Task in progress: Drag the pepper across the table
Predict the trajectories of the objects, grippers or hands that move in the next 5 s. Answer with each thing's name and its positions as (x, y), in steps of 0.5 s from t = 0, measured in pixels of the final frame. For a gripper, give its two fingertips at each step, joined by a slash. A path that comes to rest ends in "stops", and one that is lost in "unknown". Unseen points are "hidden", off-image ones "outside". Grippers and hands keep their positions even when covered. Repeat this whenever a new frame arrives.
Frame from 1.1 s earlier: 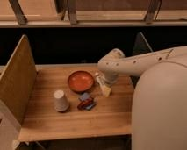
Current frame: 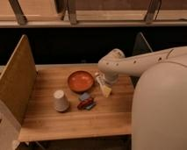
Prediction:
robot's right gripper: (106, 96)/(113, 80) (106, 96)/(113, 80) (106, 96)/(113, 80) (100, 98)/(103, 80) (93, 101)/(93, 83) (89, 105)/(88, 87) (79, 112)/(77, 93) (80, 117)/(78, 99) (81, 115)/(79, 102) (79, 110)/(79, 107) (79, 106)/(79, 105)

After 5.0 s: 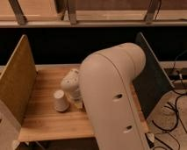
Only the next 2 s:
dark red pepper: (86, 104) hidden (101, 100) (110, 100) (121, 100)
robot's right gripper: (79, 106)/(79, 105) (81, 100)/(80, 99) (93, 98)/(93, 97) (105, 97)/(106, 96) (116, 97)/(116, 96)

